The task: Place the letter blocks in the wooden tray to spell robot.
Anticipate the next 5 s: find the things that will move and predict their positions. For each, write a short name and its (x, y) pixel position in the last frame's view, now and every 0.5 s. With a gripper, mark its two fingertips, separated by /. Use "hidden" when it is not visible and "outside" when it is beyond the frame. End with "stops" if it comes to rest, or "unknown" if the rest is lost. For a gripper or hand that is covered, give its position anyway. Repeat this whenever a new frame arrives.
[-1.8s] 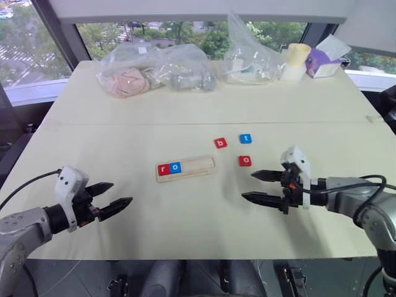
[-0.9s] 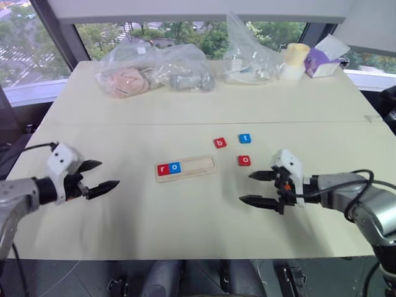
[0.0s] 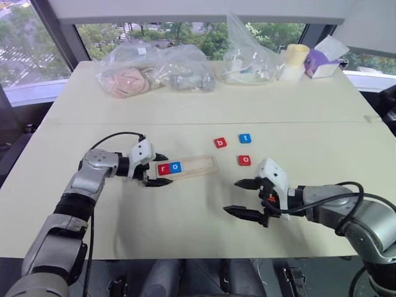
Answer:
wooden tray: (186, 169) (188, 170) (195, 181) (191, 181) (188, 181) stops
red letter r block: (163, 170) (166, 171) (174, 176) (171, 177) (168, 177) stops
blue letter o block: (175, 167) (179, 169) (186, 177) (183, 178) (180, 178) stops
red letter b block: (220, 143) (220, 143) (221, 143) (218, 143) (215, 142) (208, 142) (244, 147) (260, 167) (258, 177) stops
red letter o block: (244, 161) (244, 161) (245, 161) (242, 160) (239, 160) hidden (233, 157) stops
blue letter t block: (245, 139) (245, 139) (246, 139) (242, 138) (239, 137) stops
left gripper: (168, 159)/(173, 181) (170, 162)/(173, 183) (178, 166)/(176, 188) (162, 149)/(165, 172) (146, 134)/(156, 155) (137, 130)/(154, 147) (159, 140)/(174, 160) (173, 146)/(187, 168) (173, 149)/(186, 170) (166, 163)/(177, 187) (159, 177)/(167, 204)
right gripper: (234, 184)/(223, 208) (240, 177)/(228, 200) (247, 176)/(234, 197) (238, 149)/(222, 164) (225, 130)/(209, 142) (209, 133)/(202, 146) (245, 141)/(239, 152) (264, 163)/(254, 169) (263, 162)/(247, 172) (262, 164)/(248, 179) (261, 169)/(251, 187)

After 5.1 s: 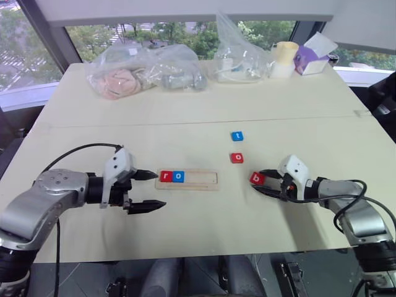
red letter b block: (257, 178) (230, 178) (202, 178) (188, 177) stops
red letter o block: (236, 158) (236, 158) (235, 157) (235, 157) hidden (235, 157) (235, 157) (242, 157) (254, 167) (247, 178) (249, 178)
left gripper: (158, 176)/(166, 203) (154, 175)/(163, 201) (149, 175)/(160, 200) (147, 173)/(159, 198) (150, 172)/(162, 197) (154, 155)/(167, 178) (160, 152)/(173, 175) (160, 156)/(172, 180) (165, 163)/(177, 187) (167, 164)/(177, 189) (163, 168)/(171, 194)
right gripper: (259, 171)/(251, 185) (231, 171)/(225, 184) (202, 170)/(200, 184) (188, 170)/(186, 183) (185, 161)/(182, 184) (214, 130)/(200, 149) (235, 146)/(222, 156) (242, 150)/(235, 160) (255, 159)/(247, 171) (251, 163)/(235, 179) (257, 160)/(242, 180)

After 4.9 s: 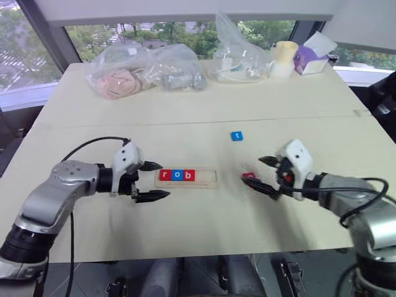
red letter o block: (249, 178) (249, 178) (246, 178) (209, 169) (203, 172) (200, 172) (199, 173) stops
left gripper: (163, 167)/(171, 193) (165, 170)/(172, 198) (165, 170)/(172, 197) (162, 171)/(170, 199) (164, 173)/(173, 200) (163, 170)/(173, 197) (161, 170)/(171, 197) (163, 166)/(173, 191) (164, 149)/(177, 173) (163, 137)/(179, 160) (169, 150)/(183, 173)
right gripper: (258, 159)/(241, 178) (250, 165)/(246, 185) (246, 171)/(246, 184) (209, 163)/(208, 176) (204, 166)/(202, 179) (201, 166)/(199, 179) (200, 166)/(199, 179) (219, 140)/(210, 159) (231, 125)/(219, 143) (233, 127)/(225, 141) (243, 132)/(237, 145)

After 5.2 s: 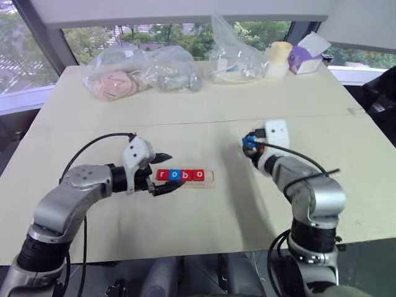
blue letter t block: (249, 142) (242, 170) (241, 177) (239, 176) (240, 176) (209, 173) (210, 174) (209, 175) (215, 174) (209, 176) (206, 176)
left gripper: (173, 157)/(186, 181) (177, 157)/(189, 182) (175, 161)/(183, 188) (174, 171)/(181, 200) (178, 179)/(184, 210) (165, 173)/(172, 200) (166, 173)/(176, 200) (168, 174)/(178, 200) (172, 168)/(184, 194) (170, 170)/(181, 196) (167, 171)/(179, 197)
right gripper: (250, 134)/(243, 147) (247, 162)/(236, 174) (253, 159)/(243, 182) (252, 164)/(246, 186) (243, 170)/(241, 183) (213, 166)/(211, 180) (215, 168)/(213, 181) (212, 168)/(211, 182) (218, 168)/(217, 181) (212, 169)/(210, 182) (208, 169)/(207, 183)

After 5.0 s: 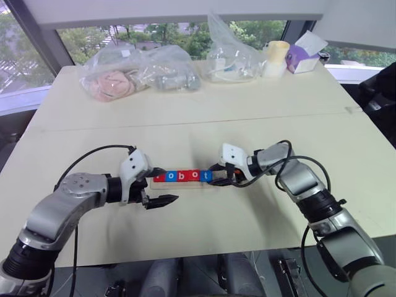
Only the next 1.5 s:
right gripper: (208, 169)/(207, 183) (210, 155)/(208, 176) (212, 162)/(209, 183) (212, 159)/(208, 179)

